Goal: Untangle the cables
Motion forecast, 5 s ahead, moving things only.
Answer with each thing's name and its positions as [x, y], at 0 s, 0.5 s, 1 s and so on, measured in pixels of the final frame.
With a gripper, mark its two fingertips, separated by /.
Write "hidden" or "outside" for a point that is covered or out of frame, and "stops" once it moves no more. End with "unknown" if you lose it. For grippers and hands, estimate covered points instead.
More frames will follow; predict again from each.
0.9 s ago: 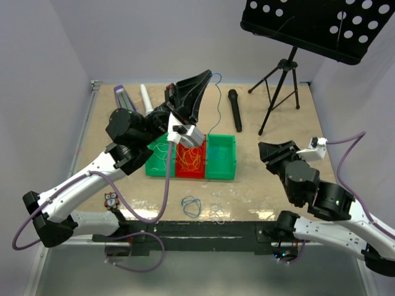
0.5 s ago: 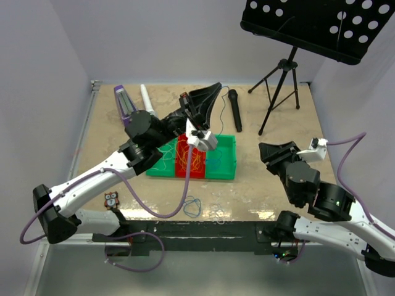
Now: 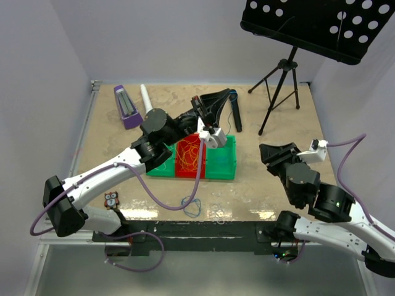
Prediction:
blue cable: [227, 125] [226, 133] [219, 153] [218, 157] hidden hidden hidden hidden [218, 157] stops
blue cable: [191, 206] [191, 206] [191, 206] [191, 206] [191, 206] [191, 206] [191, 206] hidden hidden hidden [225, 164]
robot's left gripper: [231, 91]/[231, 91] [229, 99]/[229, 99] [222, 121]/[222, 121] [222, 139]/[222, 139] [221, 147]/[221, 147] [220, 147]/[219, 158] [222, 124]/[221, 148] [188, 187]/[181, 198] [184, 202]/[182, 205] [193, 192]/[193, 192] [211, 160]/[211, 160]

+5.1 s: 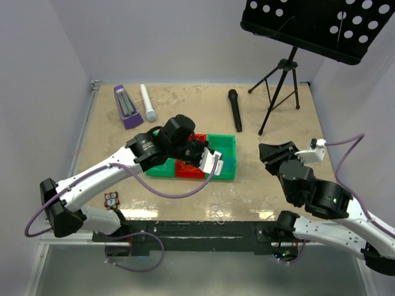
blue cable: [225, 164] hidden hidden hidden [220, 154] stops
white cable: [217, 212] [217, 212] [217, 212] [217, 212] [217, 212] [217, 213] [218, 214] hidden [161, 158] stops
robot's left gripper: [214, 157]/[214, 157] [218, 153]/[218, 153] [215, 152]/[215, 153] [218, 140]/[218, 164] [211, 194]/[200, 212] [220, 201]/[211, 215] [214, 212]/[213, 214] [212, 167]/[212, 167] [160, 139]/[160, 139] [151, 154]/[151, 154] [162, 152]/[162, 152]
robot's right gripper: [260, 144]/[266, 149] [263, 144]/[268, 149] [263, 144]/[269, 149] [265, 145]/[271, 150] [265, 145]/[271, 151] [266, 145]/[272, 150] [268, 146]/[273, 151] [270, 145]/[276, 151] [268, 144]/[274, 150] [266, 141]/[272, 147] [263, 141]/[269, 146]

